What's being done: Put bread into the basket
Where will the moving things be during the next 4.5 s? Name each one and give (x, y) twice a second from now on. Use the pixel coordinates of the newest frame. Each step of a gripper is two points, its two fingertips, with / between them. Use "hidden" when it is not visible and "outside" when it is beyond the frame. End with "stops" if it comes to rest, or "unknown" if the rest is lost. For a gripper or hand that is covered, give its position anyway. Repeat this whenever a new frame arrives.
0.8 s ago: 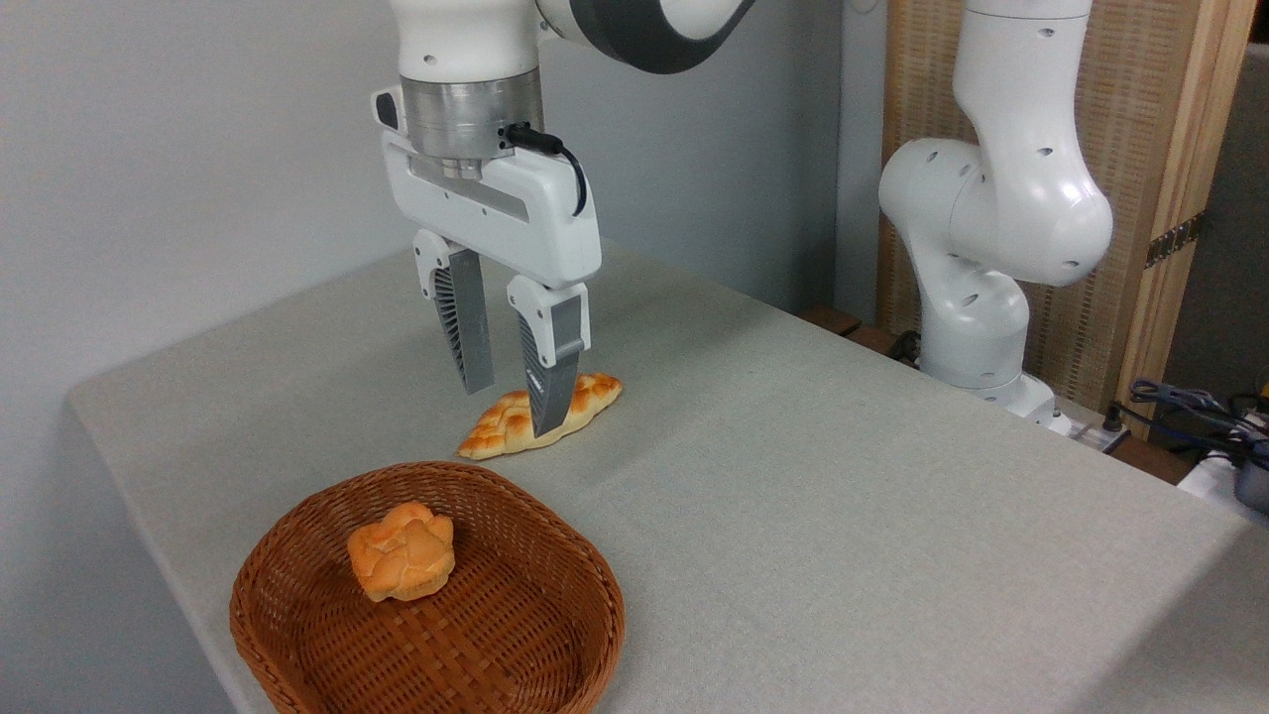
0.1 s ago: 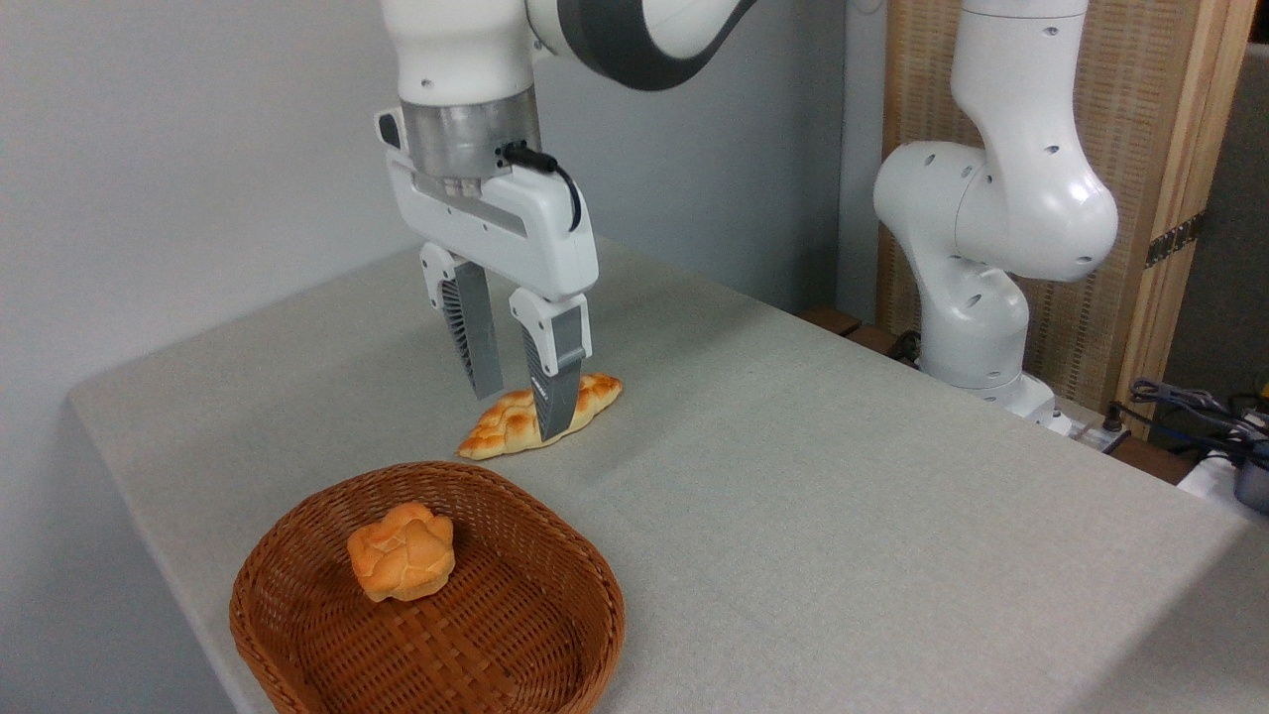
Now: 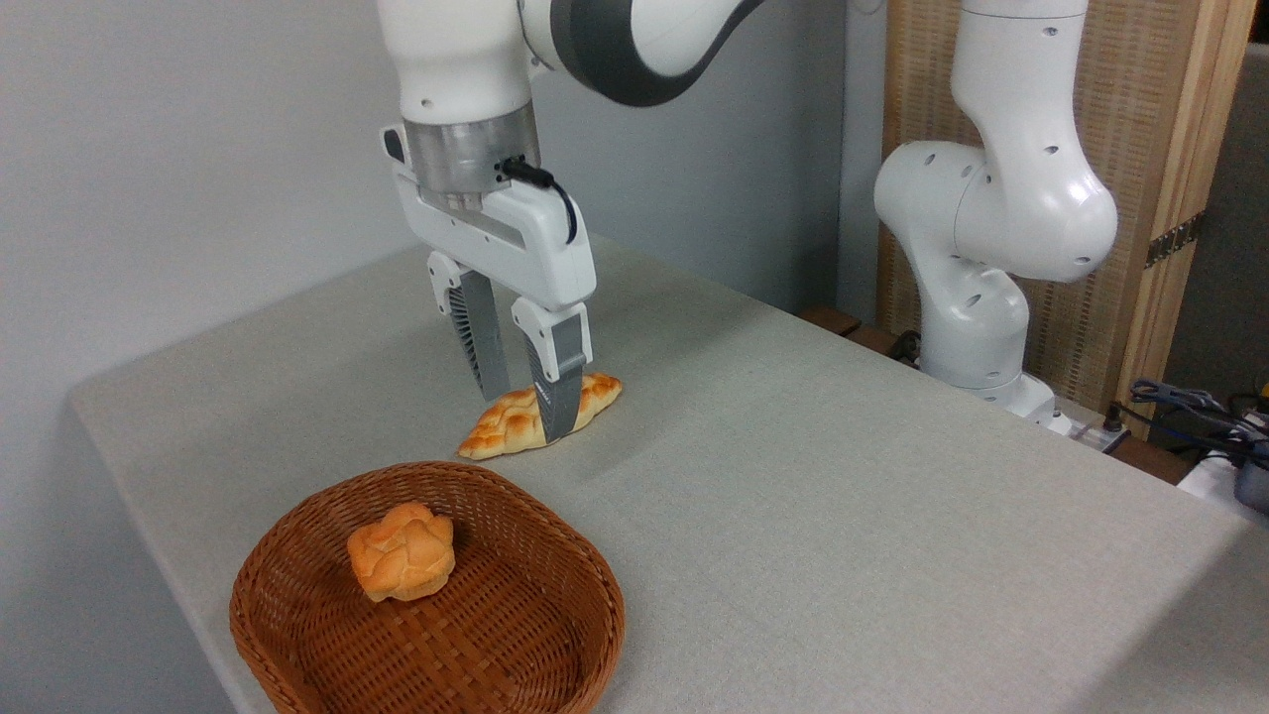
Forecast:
long braided bread: (539, 416) (539, 416) (539, 416) (535, 407) (535, 409) (505, 415) (467, 419) (410, 462) (424, 618) (437, 653)
robot gripper: (496, 399)/(555, 438) (517, 401)/(563, 432) (534, 401)/(568, 429) (531, 404)/(563, 438) (534, 406)/(553, 429) (505, 407)/(525, 430) (467, 408)/(493, 434) (414, 448)/(443, 477) (389, 489)/(435, 531) (410, 451)/(470, 505)

